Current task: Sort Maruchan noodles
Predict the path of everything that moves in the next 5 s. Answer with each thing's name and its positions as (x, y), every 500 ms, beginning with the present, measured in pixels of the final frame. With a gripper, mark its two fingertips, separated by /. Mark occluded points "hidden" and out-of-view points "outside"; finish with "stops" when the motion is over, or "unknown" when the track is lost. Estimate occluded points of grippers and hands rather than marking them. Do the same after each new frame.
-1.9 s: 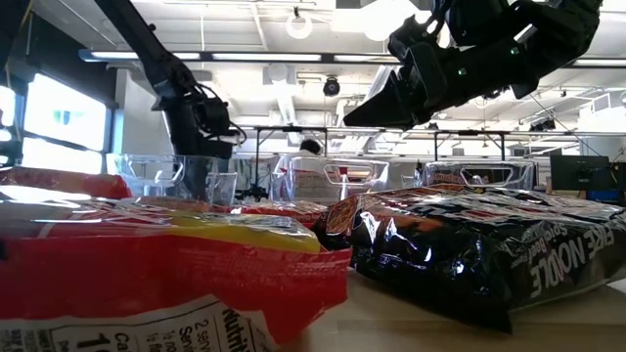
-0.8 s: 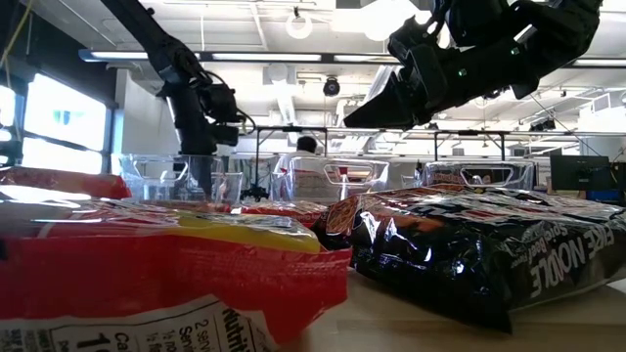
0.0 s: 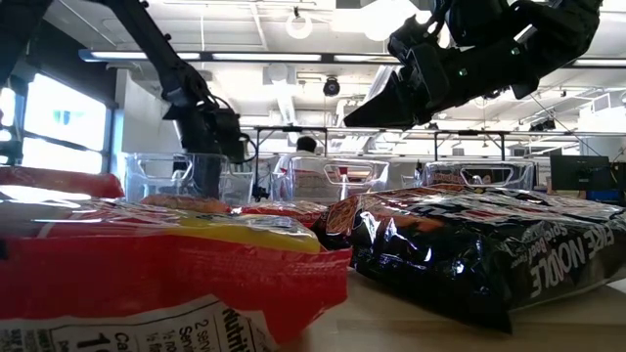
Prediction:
orange ramen noodle packet: (185, 207) (192, 205) (208, 190) (203, 195) (200, 197) (197, 199) (191, 196) (191, 209) (189, 209) (185, 208) (181, 207)
robot's left gripper: (214, 218)/(213, 215) (214, 193)/(214, 193) (218, 158)/(218, 158) (229, 147)/(229, 147) (222, 156)/(223, 156) (217, 207)/(222, 208) (220, 216)/(220, 216) (227, 178)/(227, 178) (226, 159)/(226, 159) (227, 208)/(233, 206) (217, 223)/(218, 223)

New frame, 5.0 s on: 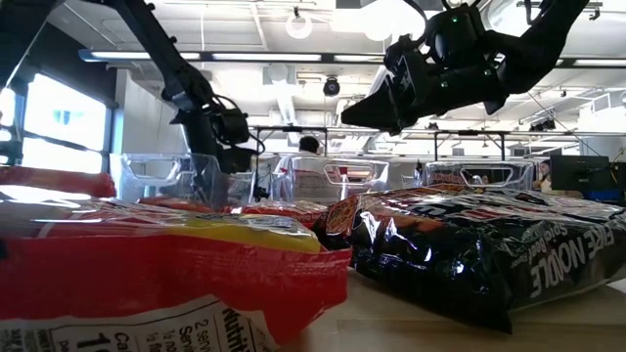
orange ramen noodle packet: (181, 207) (179, 200) (217, 168) (234, 120) (240, 96) (243, 87) (247, 68) (250, 52) (249, 52) (244, 71) (247, 89)
robot's left gripper: (217, 224)/(219, 224) (219, 187)/(219, 187) (229, 125)/(229, 125) (239, 77)/(239, 77) (242, 54)/(242, 54) (245, 46)/(245, 46) (251, 26)/(251, 26) (253, 4)/(253, 4) outside (237, 15)/(239, 11) (231, 48)/(233, 42)
robot's right gripper: (341, 115)/(341, 118) (342, 118)/(342, 121) (299, 96)/(303, 108) (253, 100)/(265, 110) (256, 88)/(268, 100) (255, 76)/(268, 89) (256, 57)/(268, 69) (259, 42)/(271, 54) (259, 32)/(268, 40) (264, 54)/(269, 58) (261, 71)/(264, 73)

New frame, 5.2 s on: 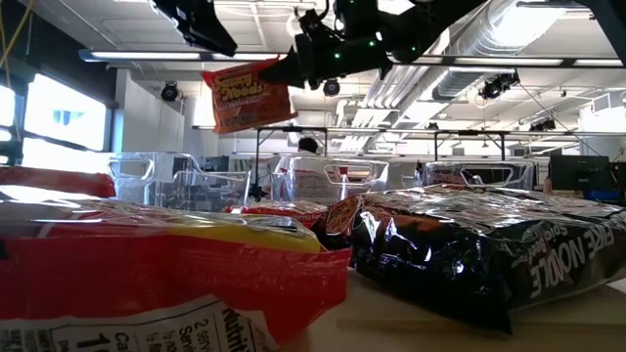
orange ramen noodle packet: (248, 96) (247, 96) (246, 96) (245, 96) (233, 104) (213, 138) (221, 175) (221, 184) (221, 188) stops
clear plastic bin: (176, 189) (176, 189) (176, 189) (176, 189) (176, 189) (176, 189) (182, 190) (190, 191) (195, 191) stops
robot's left gripper: (236, 56)/(237, 50) (251, 77)/(250, 70) (240, 75)/(237, 66) (243, 89)/(241, 85) (236, 92)/(234, 92) (212, 130)/(210, 130) (219, 169)/(217, 170) (221, 172)/(220, 172) (220, 175)/(219, 176) (223, 183)/(221, 184) (225, 178)/(221, 181)
robot's right gripper: (260, 73)/(263, 75) (256, 72)/(259, 74) (256, 72)/(259, 74) (256, 71)/(259, 73) (269, 64)/(274, 67) (328, 59)/(329, 59) (330, 62)/(330, 62) stops

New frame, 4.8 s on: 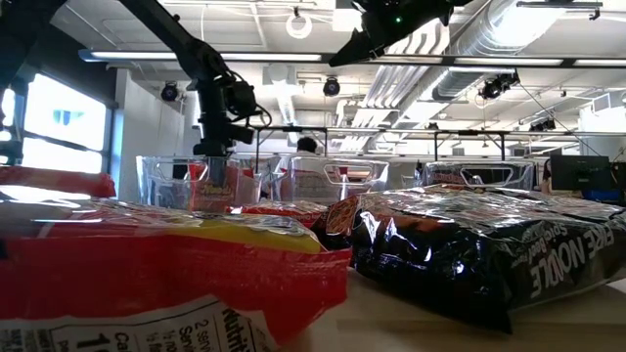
clear plastic bin: (332, 191) (332, 191) (332, 191) (332, 191) (332, 191) (332, 191) (349, 189) (355, 191) (357, 191) (353, 191) (341, 191)
robot's left gripper: (223, 181)/(220, 184) (225, 167)/(222, 170) (231, 170)/(231, 172) (232, 170)/(231, 172) (237, 143)/(237, 144) (270, 140)/(270, 140) (278, 156)/(278, 156) (286, 177)/(286, 177) (289, 174)/(289, 174) (281, 162)/(281, 162) (290, 176)/(290, 176)
robot's right gripper: (330, 63)/(330, 63) (330, 64)/(330, 64) (338, 75)/(339, 76) (339, 77)/(340, 77) (341, 123)/(341, 123) (345, 183)/(345, 183) (356, 185)/(356, 185) (367, 149)/(367, 149) (391, 175)/(391, 175) (388, 187)/(388, 187) (382, 185)/(382, 185)

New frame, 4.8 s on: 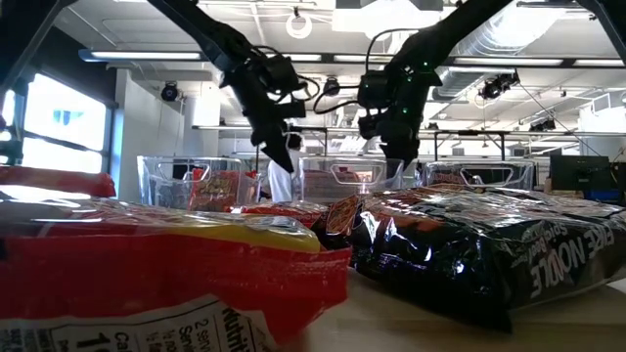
clear plastic bin: (348, 191) (331, 191) (321, 192) stops
black Fire Noodle packet: (479, 248) (479, 248) (479, 248) (479, 248) (479, 248) (479, 248) (479, 248) (477, 237) (461, 233) stops
robot's left gripper: (291, 172)/(291, 172) (292, 181)/(292, 181) (297, 152)/(297, 152) (281, 108)/(281, 108) (275, 108)/(274, 107) (275, 79)/(275, 78) (291, 109)/(291, 109) (340, 130)/(339, 130) (382, 170)/(386, 157) (403, 212)/(416, 190) (404, 203)/(414, 178)
robot's right gripper: (386, 187)/(386, 187) (376, 184)/(376, 184) (371, 160)/(371, 160) (370, 128)/(370, 128) (382, 106)/(382, 106) (479, 130)/(479, 130) outside (453, 231)/(453, 231) (452, 172)/(452, 172) (470, 153)/(470, 153) (472, 151)/(472, 151)

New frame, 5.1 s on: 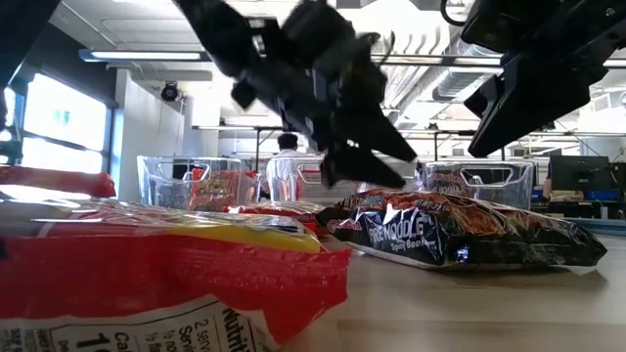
black Fire Noodle packet: (458, 232) (460, 234) (463, 236) (472, 235) (490, 221) (523, 228) (528, 229) (537, 229) (546, 230) (535, 217) (518, 200)
robot's left gripper: (403, 186)/(412, 162) (394, 169)/(403, 150) (397, 199)/(402, 181) (379, 137)/(388, 113) (372, 163)/(383, 145) (377, 178)/(389, 160) (378, 222)/(396, 200) (398, 215)/(416, 183) (418, 231)/(424, 218) (431, 165)/(431, 165) (429, 141)/(429, 141)
robot's right gripper: (475, 153)/(475, 153) (522, 187)/(522, 187) (515, 200)/(515, 200) (535, 218)/(535, 218) (578, 216)/(578, 216) (585, 233)/(585, 233) (579, 232)/(579, 232) (573, 229)/(573, 229) (565, 225)/(565, 225) (560, 159)/(543, 165) (515, 117)/(490, 151)

